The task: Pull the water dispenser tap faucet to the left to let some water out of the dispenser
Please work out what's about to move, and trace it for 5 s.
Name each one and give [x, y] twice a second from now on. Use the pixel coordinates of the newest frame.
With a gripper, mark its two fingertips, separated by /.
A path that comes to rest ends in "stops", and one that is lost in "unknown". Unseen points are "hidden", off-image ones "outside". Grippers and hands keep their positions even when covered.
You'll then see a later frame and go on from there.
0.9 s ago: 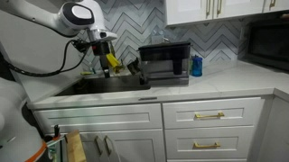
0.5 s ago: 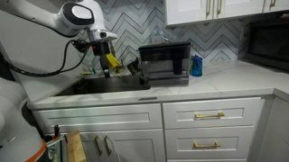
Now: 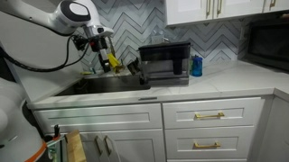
gripper: [109, 71]/[107, 73] [114, 59]/[109, 64] [124, 60]/[117, 65] [127, 62]/[120, 66] [133, 66]/[125, 70] [137, 71]/[131, 74] [140, 72]/[135, 74] [142, 72]/[137, 75] [141, 73]/[139, 74] stops

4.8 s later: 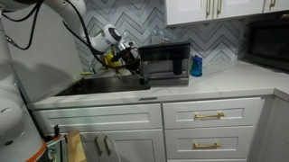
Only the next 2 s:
gripper: [139, 74]/[139, 74] [139, 74]/[139, 74] [142, 73]/[139, 75] [141, 71]/[133, 75] [129, 67]/[121, 69]

